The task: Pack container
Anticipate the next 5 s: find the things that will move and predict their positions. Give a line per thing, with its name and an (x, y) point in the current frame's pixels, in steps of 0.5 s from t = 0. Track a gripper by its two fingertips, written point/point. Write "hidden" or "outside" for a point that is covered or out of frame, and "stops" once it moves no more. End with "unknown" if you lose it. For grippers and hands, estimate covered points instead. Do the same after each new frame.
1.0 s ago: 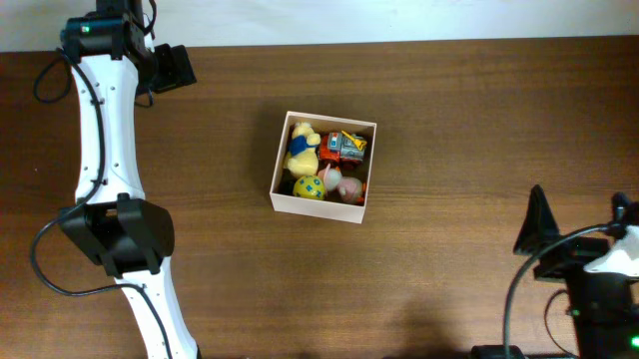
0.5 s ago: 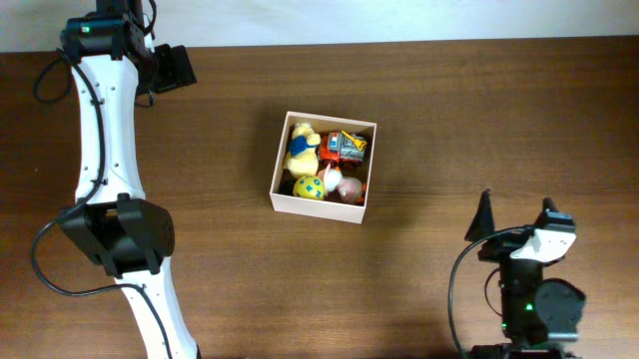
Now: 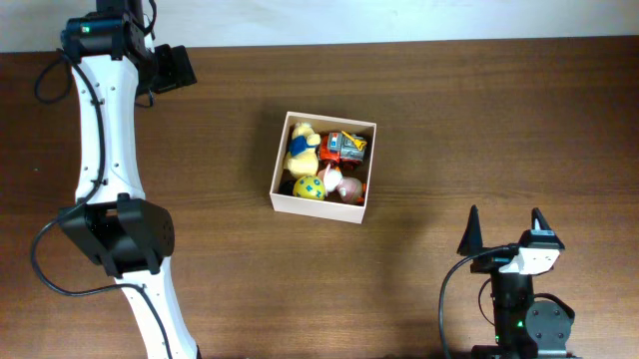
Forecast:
robot's left gripper: (141, 93)/(188, 77) (141, 93)/(188, 77) (141, 93)/(188, 77) (141, 93)/(188, 77) (141, 93)/(188, 77) (141, 93)/(188, 77) (141, 93)/(188, 77) (108, 87)/(159, 69) (11, 108)/(91, 78) outside/(58, 128) (44, 188)/(112, 156)
robot's right gripper: (475, 207)/(533, 209) (466, 213)/(523, 212) (458, 218)/(512, 216) stops

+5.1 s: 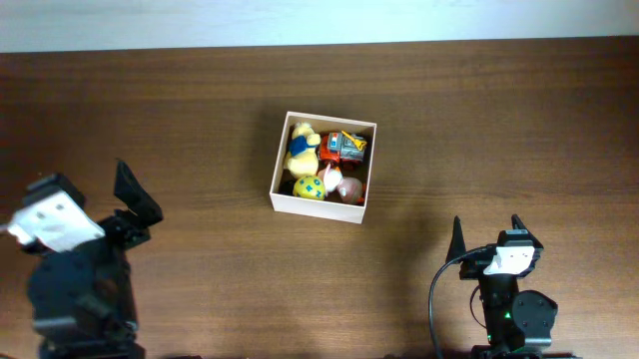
robot's left gripper: (56, 192)/(120, 162) (97, 212)/(152, 187) (108, 231)/(160, 209) (117, 236)/(167, 214) (122, 241)/(171, 220) (135, 234)/(191, 226) stops

